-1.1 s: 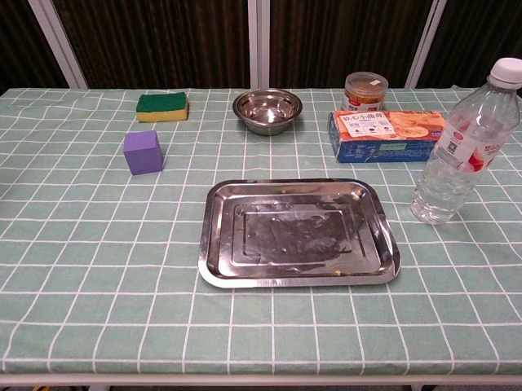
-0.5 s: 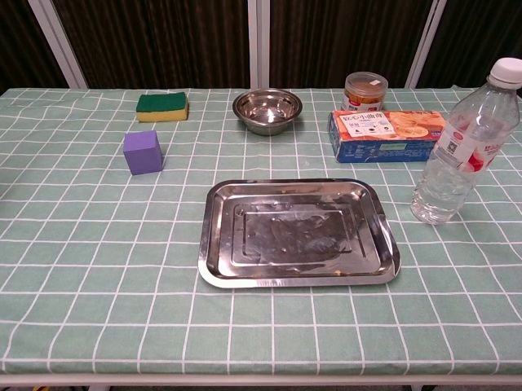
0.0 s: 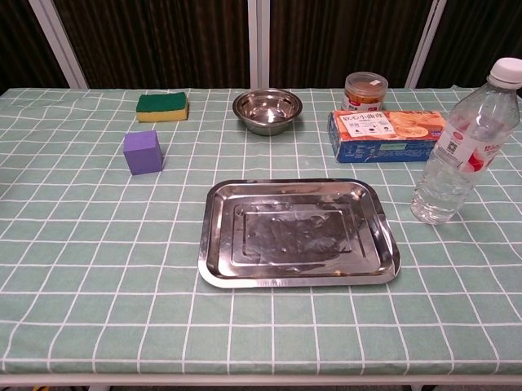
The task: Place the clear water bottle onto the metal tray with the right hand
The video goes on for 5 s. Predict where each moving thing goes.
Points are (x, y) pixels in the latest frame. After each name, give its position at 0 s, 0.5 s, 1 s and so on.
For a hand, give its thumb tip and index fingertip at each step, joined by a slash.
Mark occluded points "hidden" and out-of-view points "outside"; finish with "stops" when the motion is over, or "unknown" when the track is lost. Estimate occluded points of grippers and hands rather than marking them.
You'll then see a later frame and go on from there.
clear water bottle: (467, 147) (466, 146) (469, 143) (462, 107) (457, 61) (474, 55) (456, 71) (442, 82) (413, 65) (358, 103) (325, 160)
right robot hand: outside (465, 179)/(469, 115) (440, 162)/(438, 130) (422, 117)/(420, 107) (411, 68)/(414, 60) (428, 54)/(432, 46) (413, 74)/(414, 65) (400, 87)/(399, 79) (371, 65)/(371, 58) (315, 107)/(316, 98) (288, 173)/(288, 161)

